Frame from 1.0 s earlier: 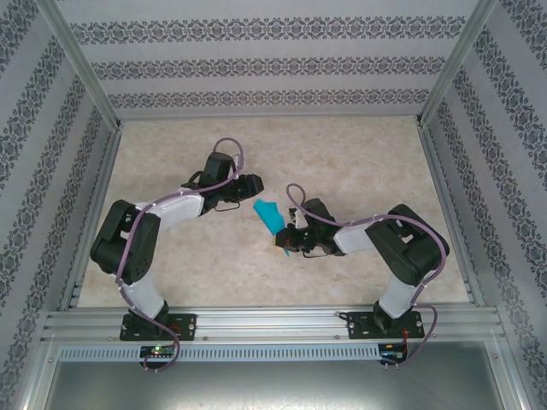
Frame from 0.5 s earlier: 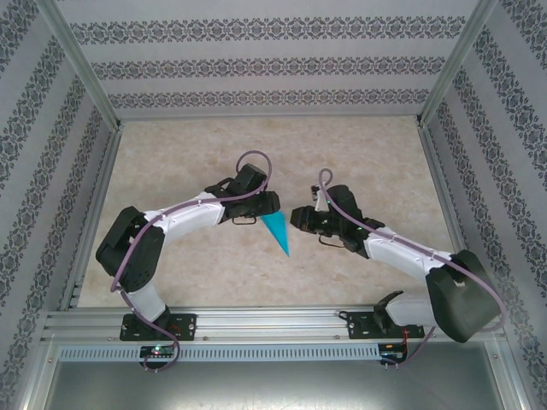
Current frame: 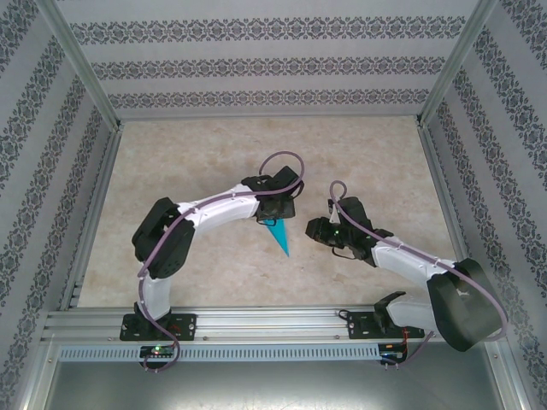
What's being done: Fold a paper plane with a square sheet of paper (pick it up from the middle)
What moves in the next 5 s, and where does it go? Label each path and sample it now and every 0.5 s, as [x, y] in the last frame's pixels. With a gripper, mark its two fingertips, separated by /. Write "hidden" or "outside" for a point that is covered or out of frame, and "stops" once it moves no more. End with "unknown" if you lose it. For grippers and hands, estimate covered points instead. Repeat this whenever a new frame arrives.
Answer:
robot's left gripper: [269, 213]/[286, 210] [262, 214]/[282, 213] [256, 219]/[271, 217] [253, 225]/[263, 224] [254, 223]/[263, 223] [253, 224]/[261, 224] stops
robot's right gripper: [307, 229]/[311, 231] [305, 230]/[310, 232] [293, 234]/[298, 236] [282, 232]/[288, 235] [277, 232]/[283, 234] [276, 229]/[284, 231] [276, 229]/[283, 232] [272, 234]/[279, 236] stops

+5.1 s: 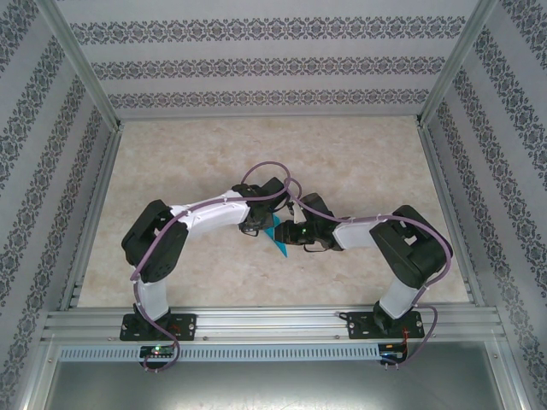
teal folded paper plane: [270, 223] [273, 219] [275, 215] stops
robot's left gripper: [251, 224]/[259, 223] [246, 214]/[257, 211] [215, 214]/[226, 209] [208, 217]/[219, 212] [210, 220]/[221, 214] [210, 220]/[222, 214] [210, 220]/[222, 214] [205, 214]/[218, 208] [135, 199]/[165, 184] [141, 206]/[171, 201] [158, 196]/[188, 195]
robot's right gripper: [274, 236]/[279, 237] [276, 228]/[276, 228] [283, 217]/[283, 217] [282, 223]/[284, 223] [282, 220]/[283, 220] [277, 228]/[283, 228] [277, 227]/[284, 227] [285, 194]/[305, 194] [366, 186]/[394, 191] [353, 188]/[380, 187] [351, 191]/[381, 190]

